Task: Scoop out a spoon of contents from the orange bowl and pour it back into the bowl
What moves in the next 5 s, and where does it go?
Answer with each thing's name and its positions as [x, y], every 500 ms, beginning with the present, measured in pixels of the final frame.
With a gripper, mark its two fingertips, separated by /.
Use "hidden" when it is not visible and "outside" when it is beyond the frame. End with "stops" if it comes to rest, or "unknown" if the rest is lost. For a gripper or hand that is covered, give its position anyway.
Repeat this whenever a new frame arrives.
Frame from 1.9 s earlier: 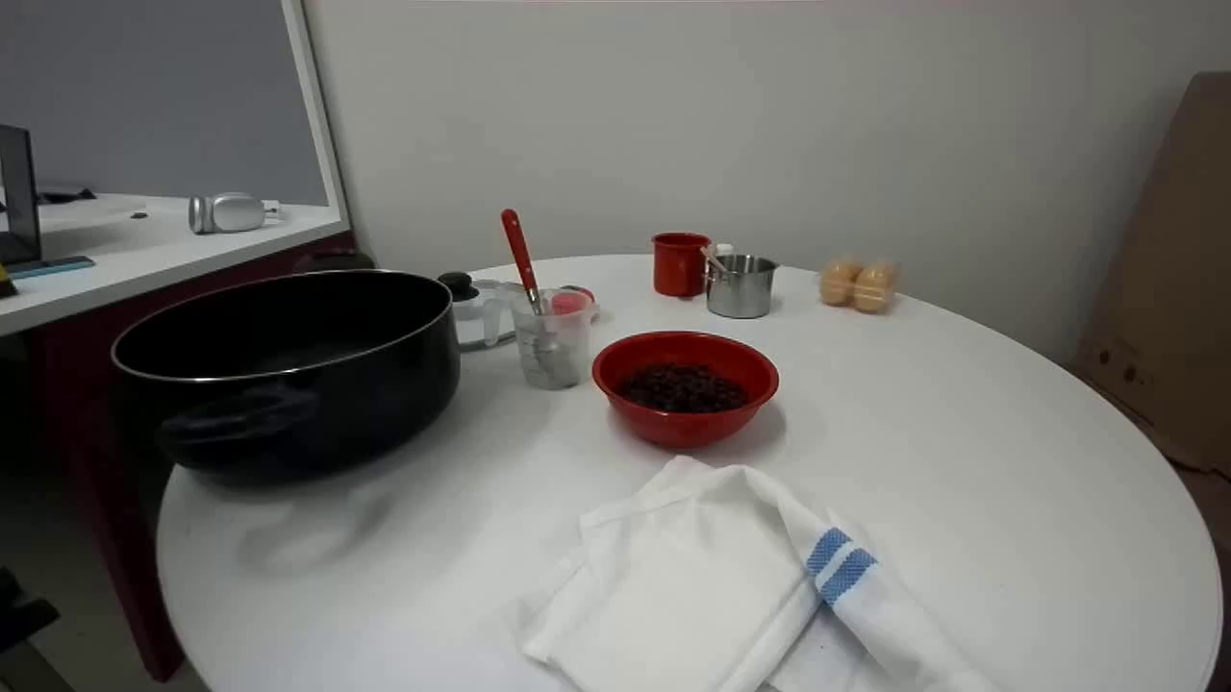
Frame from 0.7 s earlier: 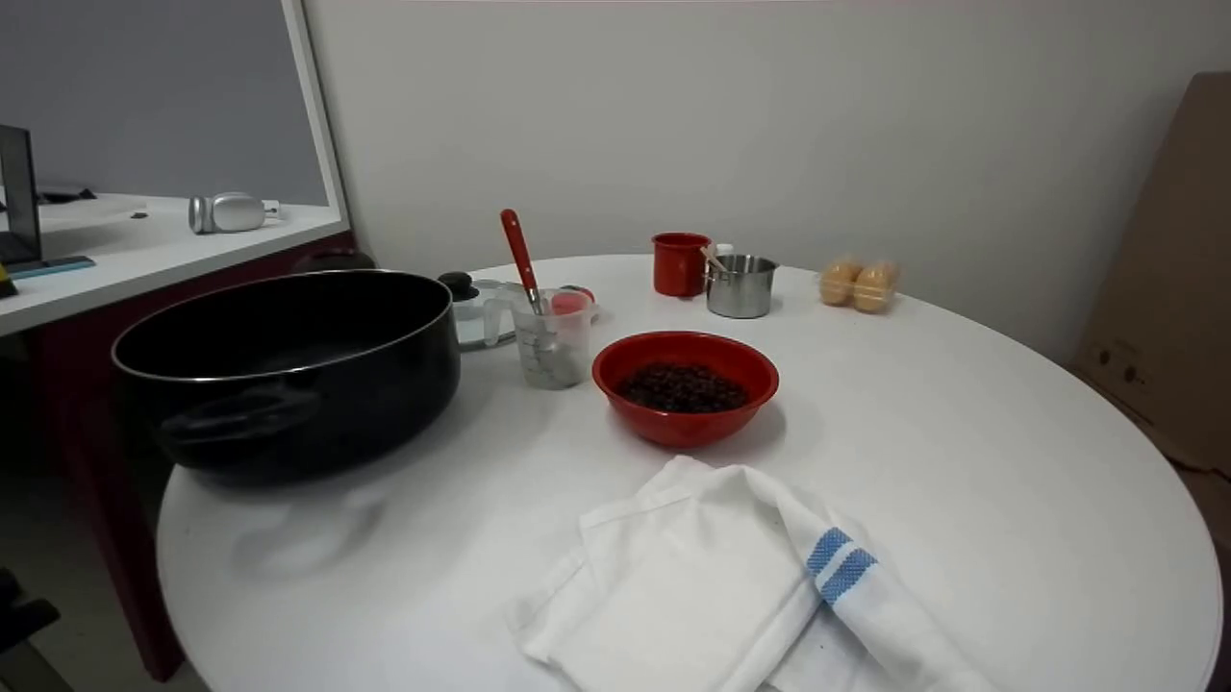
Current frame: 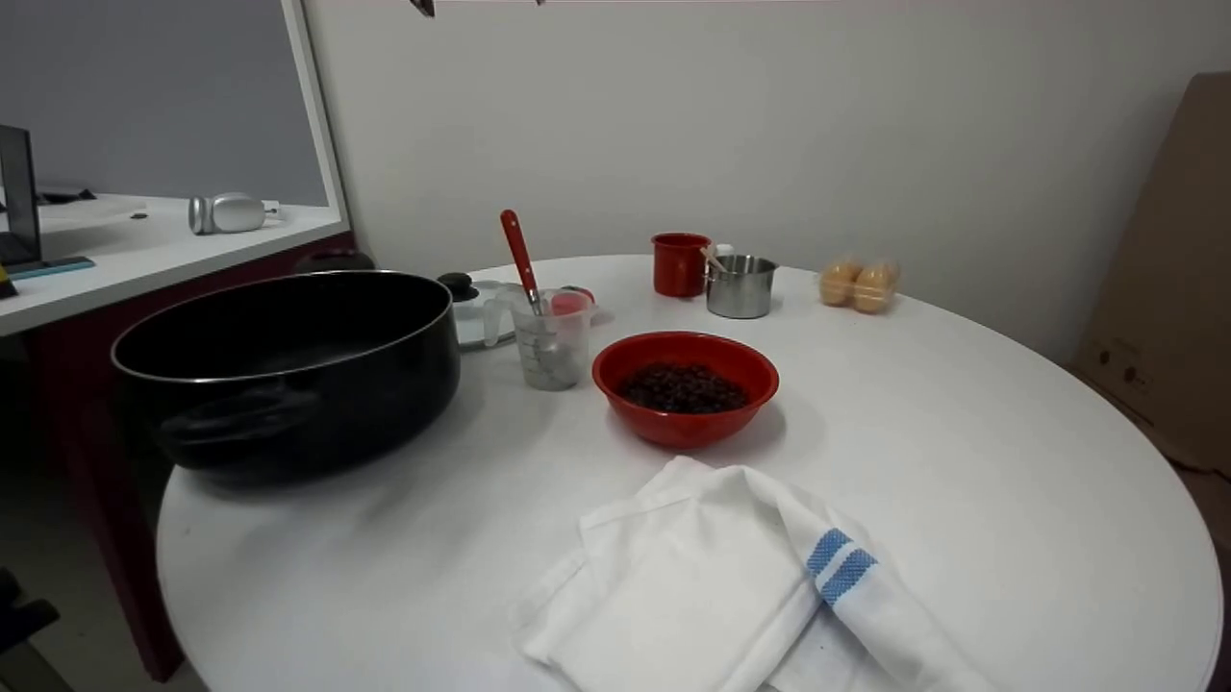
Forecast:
red-handled metal spoon: [535, 298] [535, 298] [535, 298] [535, 298] [535, 298] [535, 298] [535, 298] [534, 290] [534, 277] [545, 232] [560, 196]
gripper: outside/[435, 15] [597, 104]/[503, 119] [568, 175]/[481, 189] [573, 186]/[491, 202] [565, 198]/[485, 214] [558, 207]/[478, 223] [544, 210]/[474, 224] [525, 224]/[501, 230] [521, 203]/[504, 206] [529, 163]/[511, 165] [581, 95]/[561, 94]

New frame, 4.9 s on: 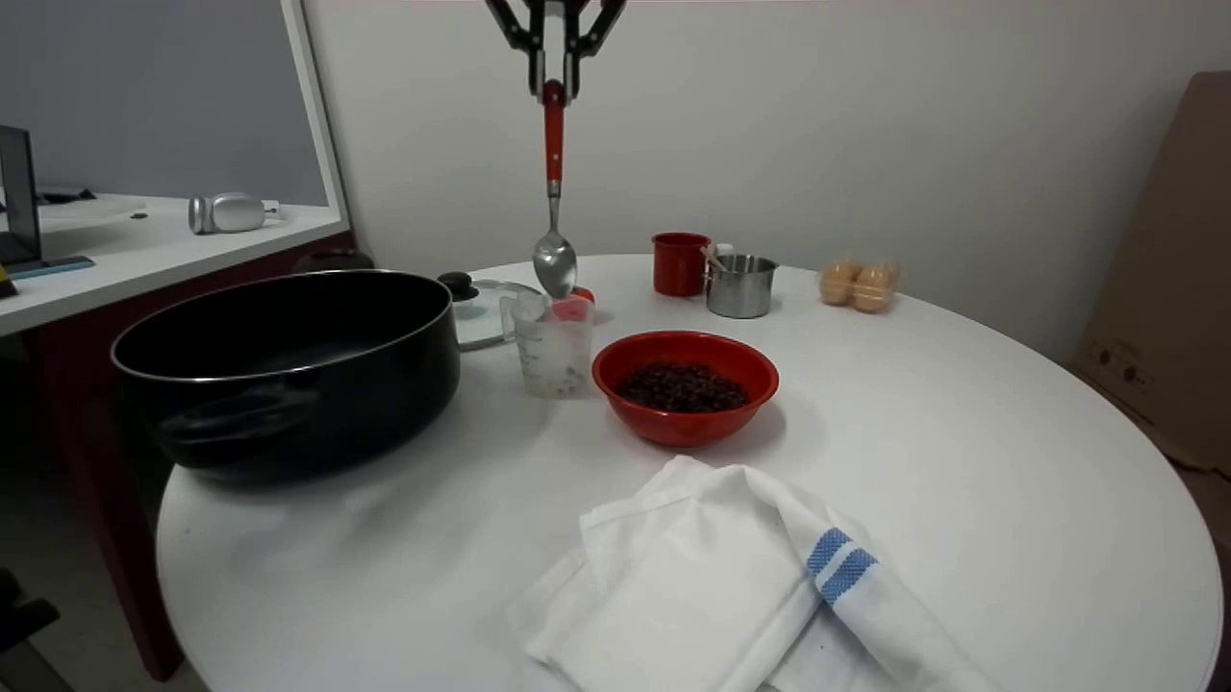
red-handled metal spoon: [554, 194] [601, 210] [636, 232] [645, 266] [665, 287] [680, 310] [686, 332] [692, 353] [696, 369] stops
orange-red bowl of beans: [685, 386] [685, 386] [685, 386] [685, 386] [685, 386] [688, 391] [706, 412] [724, 432] [736, 447] stops
white towel with blue stripes: [733, 592] [733, 592] [733, 592] [733, 592] [733, 592] [733, 594] [736, 605] [739, 615] stops
gripper: [568, 104]/[548, 103] [645, 86]/[624, 86] [650, 151]/[631, 152] [654, 183]/[635, 183] [678, 202]/[659, 203] [692, 231]/[674, 232] [707, 272]/[687, 273] [712, 310]/[691, 312] [700, 307]/[679, 309] [687, 291]/[666, 293] [689, 275]/[668, 278]

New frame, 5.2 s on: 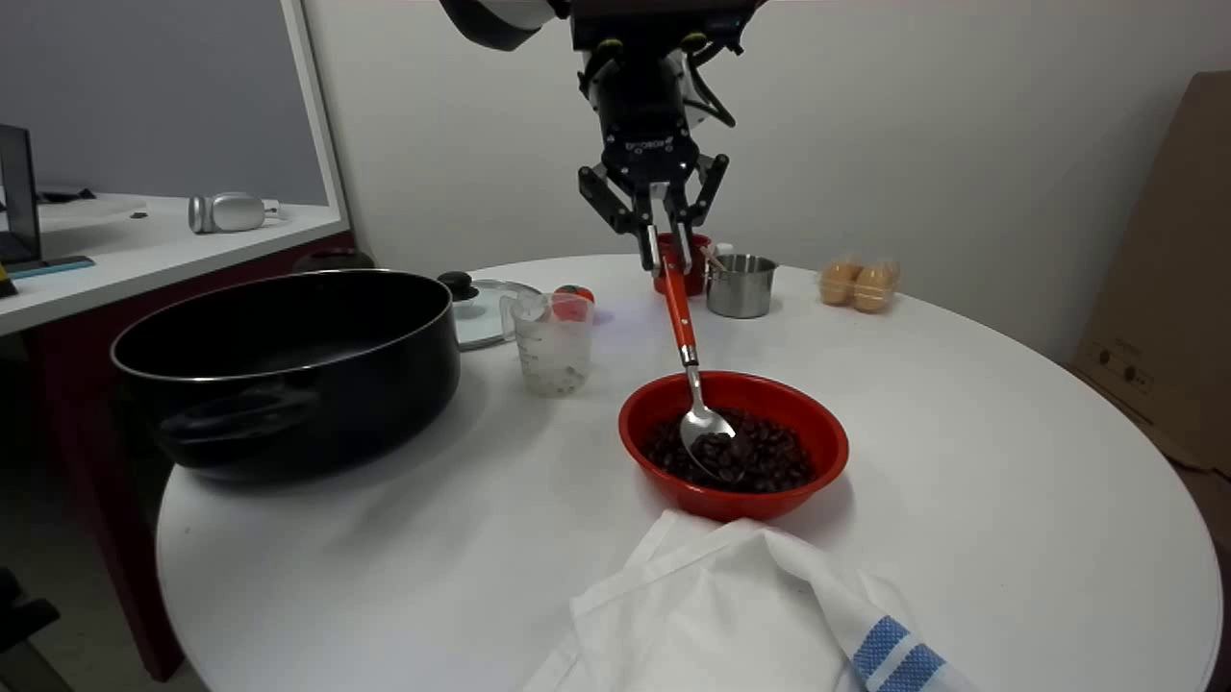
red-handled metal spoon: [694, 367] [688, 352] [703, 319] [706, 269] [709, 202] [712, 190] [709, 223] [689, 272] [689, 275] [713, 272] [733, 271]
gripper: [686, 269]/[664, 272] [677, 254]/[655, 257] [684, 223]/[662, 227] [672, 181]/[649, 186] [675, 111]/[652, 117] [685, 85]/[662, 91] [694, 137]/[670, 142] [679, 180]/[656, 183] [692, 187]/[670, 189] [724, 180]/[702, 181] [750, 177]/[730, 179]

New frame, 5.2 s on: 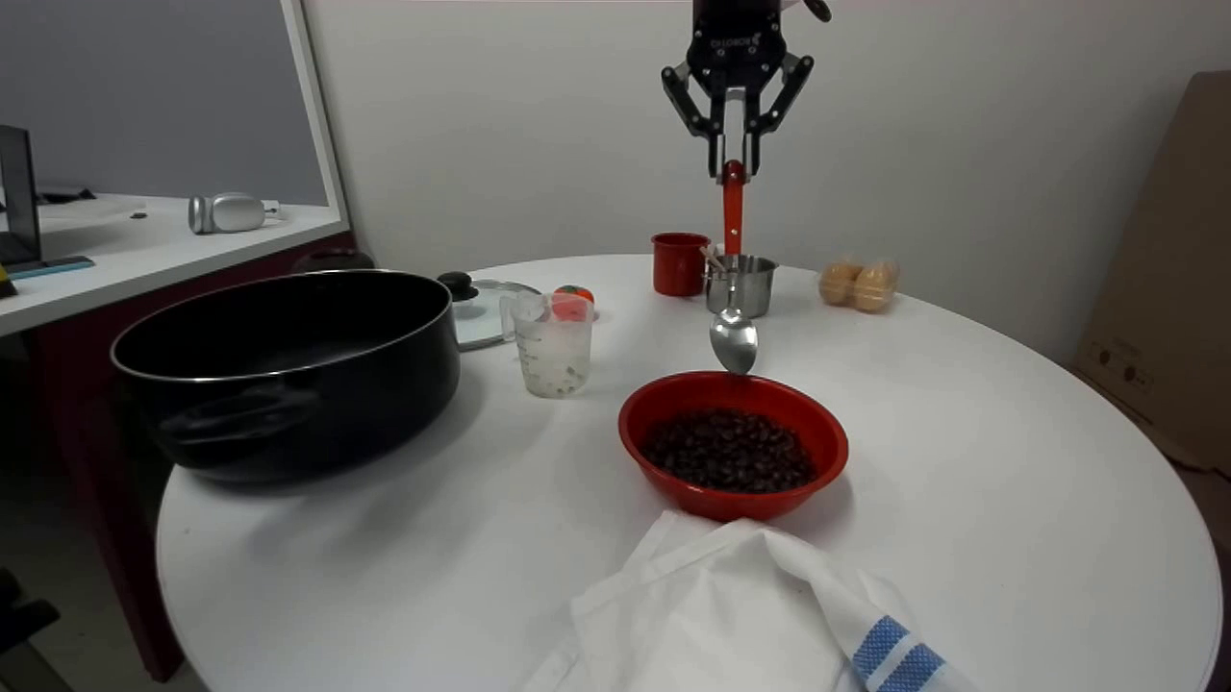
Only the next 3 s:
red-handled metal spoon: [733, 273] [722, 305] [716, 350] [720, 387] [706, 398] [710, 409] [710, 409]
gripper: [746, 182]/[726, 183] [736, 208]/[716, 209] [737, 253]/[715, 253] [739, 296]/[717, 296] [730, 309]/[693, 309] [744, 313]/[652, 311] [731, 199]/[636, 205]

